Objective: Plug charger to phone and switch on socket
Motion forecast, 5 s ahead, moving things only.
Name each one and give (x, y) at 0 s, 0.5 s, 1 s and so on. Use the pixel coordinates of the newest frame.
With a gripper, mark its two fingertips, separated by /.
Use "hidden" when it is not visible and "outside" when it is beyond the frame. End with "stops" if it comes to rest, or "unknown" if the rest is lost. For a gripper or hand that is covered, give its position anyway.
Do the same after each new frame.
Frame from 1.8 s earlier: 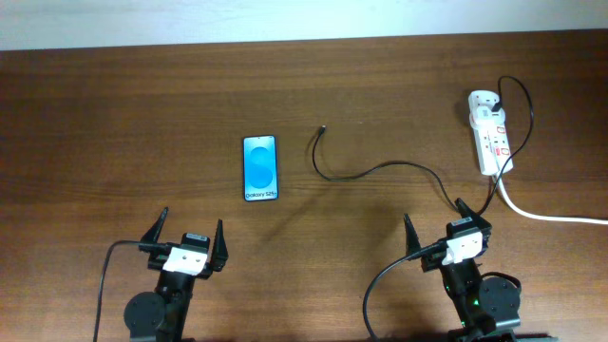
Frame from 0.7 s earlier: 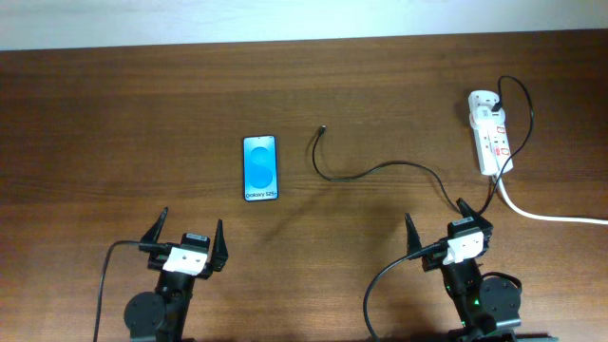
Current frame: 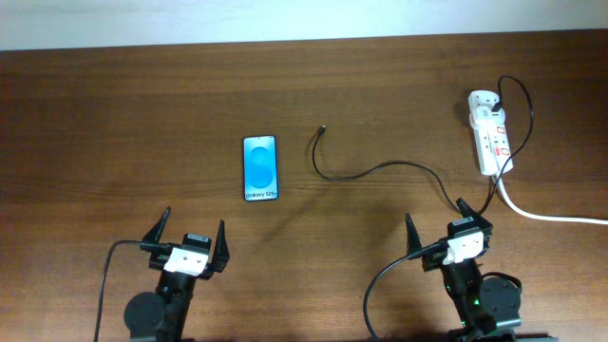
robot's left gripper: (169, 210)/(220, 222) (167, 204)/(219, 216) (168, 178)/(220, 194) (195, 129)/(240, 148) (240, 127)/(278, 144) (236, 149)/(279, 147) (239, 161)/(279, 158) (240, 164)/(280, 161) (241, 164)/(281, 161) (241, 167)/(279, 165) (244, 167)/(282, 167)

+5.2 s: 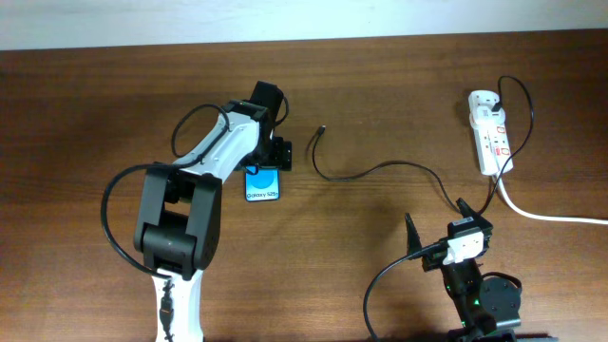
blue-screen Galaxy phone: (261, 168) (263, 167) (264, 156) (265, 149) (271, 157) (267, 149) (272, 145) (271, 144) (267, 146) (263, 147) (261, 148)
robot's left gripper: (244, 167)/(282, 167) (249, 168)/(279, 167) (248, 160)/(279, 159) (251, 145)/(283, 144) (253, 161)/(283, 150) (265, 163)/(284, 136) (274, 162)/(289, 130) (274, 162)/(289, 129) (265, 164)/(282, 134) (259, 164)/(277, 134) (258, 166)/(275, 137)
robot's right gripper: (408, 214)/(457, 200) (408, 214)/(457, 200) (408, 214)/(457, 200) (408, 214)/(457, 200) (408, 214)/(457, 200) (408, 214)/(457, 200) (408, 214)/(457, 200) (408, 210)/(458, 194) (415, 204)/(454, 194) (397, 174)/(433, 171) (357, 160)/(384, 170)

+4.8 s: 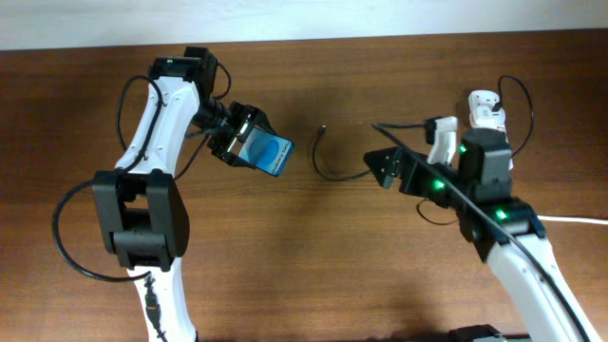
blue-screen Galaxy phone: (259, 147) (264, 150) (274, 157) (290, 160) (306, 163) (313, 165) (313, 165) (313, 163) (313, 161) (315, 163) (326, 157)
robot's left gripper: (256, 165)/(273, 136) (262, 167)/(278, 137) (266, 173)/(283, 145) (287, 173)/(306, 146) (303, 179)/(321, 151) (310, 180)/(328, 152) (310, 180)/(328, 152) (310, 178)/(328, 150) (309, 177)/(327, 148) (309, 183)/(333, 146) (294, 171)/(321, 135)
robot's right gripper: (365, 157)/(395, 164) (351, 165)/(376, 176) (335, 166)/(360, 176) (324, 168)/(345, 179) (319, 167)/(334, 176) (317, 168)/(327, 174) (321, 170)/(324, 172) (323, 169)/(323, 169) (322, 167)/(322, 167) (318, 167)/(318, 167) (329, 160)/(329, 160)

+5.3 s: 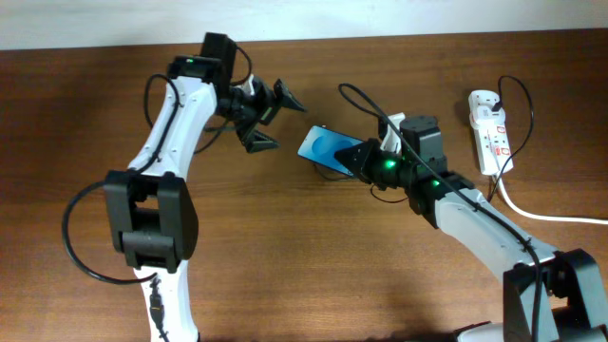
blue-screen Galaxy phone: (333, 152) (335, 123) (327, 116) (321, 110) (318, 106) (324, 95) (330, 91) (334, 92) (330, 94) (279, 109) (266, 119)
robot's left gripper: (280, 143)/(305, 109) (295, 119)/(304, 94) (303, 108)/(314, 84) (307, 101)/(315, 79) (308, 92)/(314, 72) (320, 78)/(325, 60) (333, 73)/(334, 67) (337, 71)/(337, 71) (325, 73)/(325, 73) (277, 92)/(278, 91) (264, 106)/(264, 106)
robot's right gripper: (339, 154)/(339, 155) (345, 118)/(345, 118) (332, 106)/(332, 107) (317, 112)/(317, 112) (317, 110)/(317, 110) (323, 101)/(322, 102) (326, 97)/(326, 97) (327, 94)/(325, 103) (322, 96)/(322, 111) (332, 113)/(337, 123) (355, 126)/(365, 132)

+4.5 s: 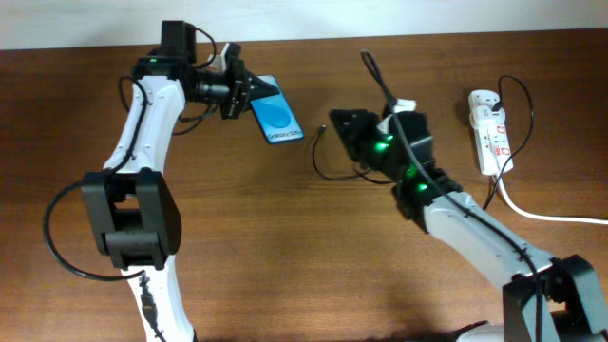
blue-screen Galaxy phone: (275, 110) (265, 119) (258, 124) (258, 124) (258, 124) (263, 125) (264, 125) (264, 125) (264, 125) (266, 122) (275, 119)
black charger cable: (435, 166) (435, 166) (435, 166) (435, 166) (435, 166) (435, 166) (435, 166) (435, 166) (440, 161) (448, 160) (454, 175)
robot's left gripper: (274, 94)/(274, 93) (264, 106)/(264, 106) (264, 106)/(264, 106) (264, 106)/(264, 106) (264, 106)/(264, 106) (269, 108)/(269, 107) (269, 108)/(269, 107) (269, 108)/(269, 107) (269, 108)/(269, 107) (274, 102)/(274, 102) (287, 97)/(287, 96)
robot's right gripper: (337, 114)/(342, 124) (354, 124)/(364, 130) (327, 130)/(338, 135) (318, 143)/(328, 147) (310, 142)/(319, 148) (307, 137)/(315, 142) (308, 135)/(316, 140) (315, 137)/(315, 138) (326, 124)/(326, 125) (352, 122)/(352, 122) (369, 174)/(370, 174)

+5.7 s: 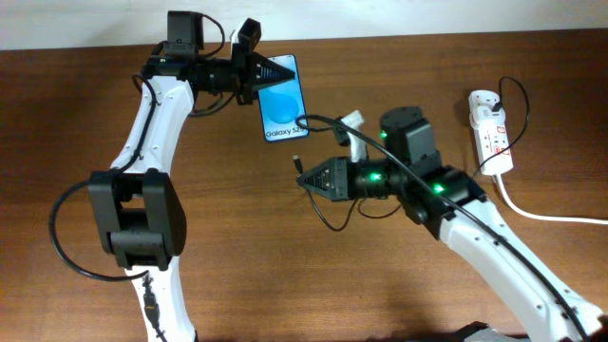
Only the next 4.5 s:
robot's right gripper: (299, 181)/(299, 181) (294, 168)/(294, 168) (296, 163)/(297, 163) (297, 160)/(297, 160) (291, 161)/(291, 161) stops

